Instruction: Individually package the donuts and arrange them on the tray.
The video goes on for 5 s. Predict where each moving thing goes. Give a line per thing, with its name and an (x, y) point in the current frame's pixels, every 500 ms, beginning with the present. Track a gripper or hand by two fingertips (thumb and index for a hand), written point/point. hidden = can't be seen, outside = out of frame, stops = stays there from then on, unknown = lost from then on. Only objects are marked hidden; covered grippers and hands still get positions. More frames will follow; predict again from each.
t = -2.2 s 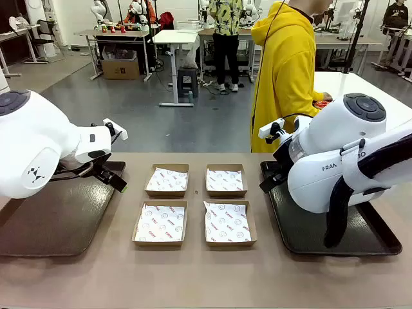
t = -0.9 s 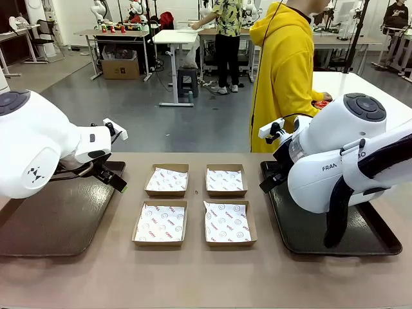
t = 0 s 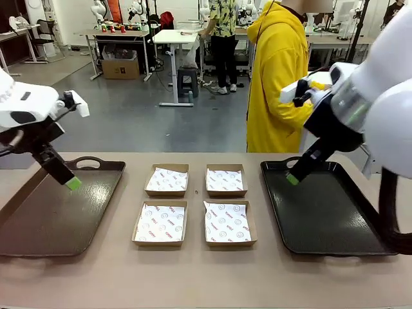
yellow frosted donut: hidden hidden (292, 114) (259, 112) (213, 109) (194, 116) (180, 125) (174, 131) (170, 135) (172, 134) (180, 126)
dark donut with white drizzle and sprinkles: hidden hidden (315, 111) (285, 111) (243, 112) (226, 120) (216, 130) (212, 134) (209, 136) (211, 135) (217, 127)
chocolate frosted donut: hidden hidden (278, 106) (251, 104) (217, 101) (202, 107) (192, 115) (183, 119) (176, 122) (178, 120) (185, 114)
red frosted donut: hidden hidden (299, 103) (275, 103) (244, 103) (232, 110) (225, 118) (217, 120) (211, 122) (212, 120) (219, 114)
small black serving tray: hidden hidden (298, 113) (270, 111) (229, 111) (212, 118) (201, 127) (194, 132) (190, 135) (193, 133) (200, 126)
hand on the left: outside (310, 111)/(308, 118) (280, 110)/(278, 117) (237, 106)/(234, 112) (196, 101)/(190, 107) (177, 108)/(170, 112) (162, 117)/(154, 120) (152, 123)/(144, 128) (144, 127)/(138, 133) (147, 125)/(141, 132) (156, 119)/(150, 125)
hand on the right: outside outside (321, 104)/(328, 107) (298, 106)/(305, 108) (264, 110)/(271, 114) (253, 118)/(259, 123) (247, 127)/(253, 133) (243, 130)/(248, 135) (239, 131)/(245, 136) (240, 130)/(246, 134) (245, 122)/(252, 128)
robot's left gripper: (79, 187)/(64, 167) (78, 188)/(63, 168) (63, 158)/(60, 160) outside/(17, 142) outside/(7, 159) outside/(2, 166) outside/(2, 166) outside/(2, 166) outside/(2, 166) outside/(2, 166) (3, 128)/(9, 161)
robot's right gripper: (313, 161)/(289, 181) (314, 163)/(290, 183) (330, 144)/(309, 137) (407, 122)/outside outside outside stops

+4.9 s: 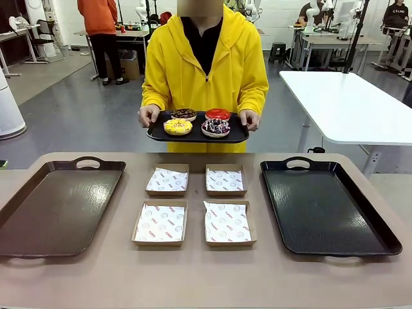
yellow frosted donut: (178, 127) (187, 122) (190, 118) stops
dark donut with white drizzle and sprinkles: (216, 128) (223, 123) (225, 119) stops
chocolate frosted donut: (183, 115) (191, 111) (194, 109) stops
red frosted donut: (218, 115) (224, 111) stops
small black serving tray: (198, 127) (206, 122) (209, 119) stops
hand on the left: (154, 120)/(147, 126) (163, 116)/(157, 122) (166, 115)/(160, 120) stops
hand on the right: (244, 124)/(250, 129) (249, 118)/(255, 124) stops
robot's left gripper: outside/(5, 165) (66, 120)/(50, 145) (124, 162)/(94, 172) (143, 203)/(112, 205) (151, 212)/(122, 213) (149, 211)/(119, 212) (148, 211)/(118, 212) (149, 216)/(116, 216) (146, 223)/(128, 223) (146, 221)/(132, 220) (140, 223)/(137, 223)

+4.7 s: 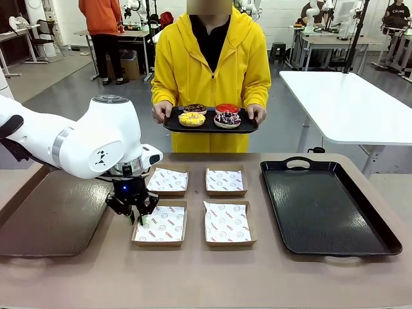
paper-lined cardboard box: (160, 223) (158, 223) (156, 208) (155, 183) (155, 155) (155, 149) (155, 149) (155, 149) (154, 149) (151, 148) (147, 147)
yellow frosted donut: (192, 119) (191, 118) (189, 116) (191, 115) (192, 114) (192, 107) (172, 128) (163, 142) (159, 148) (156, 147) (153, 145)
hand on the left: (168, 115)/(162, 121) (167, 115)/(161, 120) (166, 112)/(160, 118) (171, 112)/(175, 117) (179, 112)/(194, 116) (179, 107)/(199, 109) (158, 126)/(182, 128) (154, 122)/(179, 127) (155, 116)/(176, 122) (157, 117)/(165, 124) (159, 118)/(155, 125)
robot's left gripper: (139, 222)/(139, 222) (139, 222)/(139, 222) (136, 209)/(136, 209) (127, 161)/(127, 161) (135, 144)/(134, 144) (136, 144)/(136, 144) (136, 144)/(135, 144) (136, 144)/(135, 144) (136, 144)/(135, 144) (136, 144)/(135, 144) (127, 139)/(126, 139)

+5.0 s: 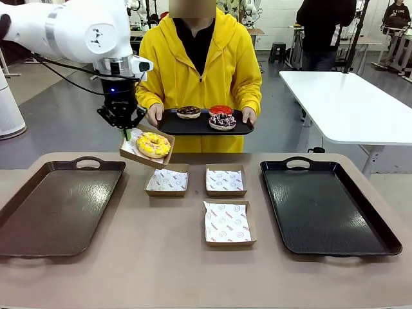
paper-lined cardboard box: (147, 147) (100, 168) (70, 190) (63, 194) (63, 195) (58, 208) (56, 215) (57, 216) (57, 217) (60, 219) (63, 221)
yellow frosted donut: (153, 145) (110, 166) (82, 187) (75, 192) (75, 193) (70, 206) (68, 213) (68, 214) (69, 215) (70, 218) (73, 220)
dark donut with white drizzle and sprinkles: (222, 122) (225, 120) (231, 117) (234, 114) (232, 113) (232, 113) (231, 114) (229, 114) stops
chocolate frosted donut: (189, 113) (191, 111) (199, 108) (203, 105) (200, 105) (199, 106) (198, 106) stops
red frosted donut: (221, 111) (223, 110) (230, 108) (234, 106) (231, 106) (230, 106) stops
small black serving tray: (205, 122) (208, 120) (214, 117) (219, 114) (216, 114) (215, 114) (214, 115) (213, 115) stops
hand on the left: (159, 118)/(155, 125) (162, 117)/(158, 123) (171, 113)/(167, 120) (176, 110)/(172, 117) (172, 108)/(169, 116) (170, 110)/(167, 118) (169, 111)/(166, 119) (168, 112)/(165, 119) stops
hand on the right: (245, 121)/(252, 124) (247, 119)/(254, 122) (254, 116)/(260, 120) (258, 114)/(263, 118) (255, 114)/(261, 117) (254, 114)/(260, 117) (253, 114)/(259, 117) stops
robot's left gripper: (127, 139)/(126, 139) (78, 156)/(78, 155) (46, 185)/(45, 185) (40, 187)/(40, 187) (41, 187)/(41, 187) (34, 199)/(34, 199) (34, 211)/(34, 211) (35, 208)/(34, 208) (35, 209)/(34, 209) (37, 213)/(37, 213) (42, 215)/(42, 215)
robot's right gripper: outside (368, 177)/(343, 150) (324, 184)/(291, 166) (325, 186)/(293, 169) (325, 186)/(292, 168) (308, 181)/(270, 174) (277, 183)/(242, 184) (271, 200)/(237, 200) (271, 201)/(238, 201) (271, 210)/(238, 208) (268, 219)/(235, 217)

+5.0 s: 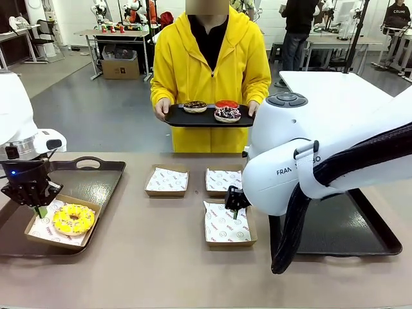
paper-lined cardboard box: (229, 223) (229, 223) (229, 223) (229, 223) (229, 218) (234, 198) (240, 158) (232, 145) (227, 142) stops
dark donut with white drizzle and sprinkles: (227, 115) (227, 115) (227, 115) (228, 115) (227, 115) (226, 115) (225, 116) (224, 117) (222, 112) (218, 110) (216, 123)
hand on the left: (166, 112)/(163, 120) (166, 112)/(162, 120) (166, 112)/(162, 120) (167, 112)/(164, 120) (166, 112)/(163, 120) (165, 112)/(162, 119) (176, 110)/(179, 112) (203, 112)/(216, 108) (213, 114)/(231, 113) (208, 113)/(229, 109) (192, 121)/(211, 117)
robot's left gripper: (42, 215)/(42, 215) (44, 217)/(43, 217) (50, 217)/(40, 217) (57, 215)/(31, 214) (59, 208)/(26, 208) (31, 171)/(7, 186) outside outside stops
robot's right gripper: (268, 219)/(235, 217) (267, 226)/(235, 224) (254, 228)/(245, 228) (253, 227)/(247, 226) (250, 226)/(250, 226) (260, 198)/(260, 198) (269, 152)/(269, 152) (255, 144)/(255, 144) (249, 141)/(249, 141) stops

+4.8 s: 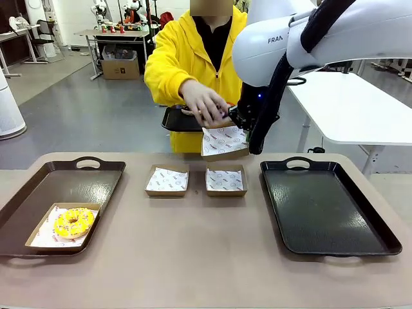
paper-lined cardboard box: (227, 141) (227, 142) (227, 143) (227, 143) (230, 143) (282, 159) (309, 181) (313, 192) (313, 201) (313, 207) (313, 207)
dark donut with white drizzle and sprinkles: (213, 118) (220, 129) (227, 139) (227, 139) (230, 139) (279, 156) (304, 178) (308, 189) (308, 198) (308, 203) (308, 203)
chocolate frosted donut: (192, 109) (191, 110) (190, 111) (182, 113) (179, 115) (182, 114) (191, 112) (195, 111) (198, 110) stops
red frosted donut: (224, 108) (223, 109) (221, 111) (214, 113) (212, 114) (215, 113) (223, 112) (227, 111) (230, 111) stops
small black serving tray: (209, 119) (207, 120) (206, 121) (196, 123) (194, 125) (198, 124) (207, 122) (211, 121) (213, 120) stops
hand on the left: (202, 123)/(226, 115) (177, 118)/(188, 121) (153, 114)/(149, 127) (153, 117)/(148, 124) (150, 119)/(145, 126) (153, 118)/(149, 125) (162, 115)/(159, 123) (167, 114)/(163, 121) (169, 113)/(166, 120) stops
hand on the right: outside outside outside (239, 116)/(245, 122) (237, 118)/(245, 123) (241, 121)/(247, 125) (249, 121)/(254, 125) (252, 120)/(258, 124) (253, 119)/(260, 124) stops
robot's left gripper: outside outside outside outside outside outside (70, 123)/(50, 143) (116, 150)/(90, 160) (139, 159)/(113, 163) (157, 171)/(131, 169) (160, 174)/(134, 172)
robot's right gripper: (249, 140)/(248, 140) (249, 140)/(248, 140) (249, 140)/(248, 140) (249, 140)/(248, 140) (253, 140)/(252, 140) (305, 152)/(305, 152) (338, 178)/(337, 178) (340, 205)/(340, 205) stops

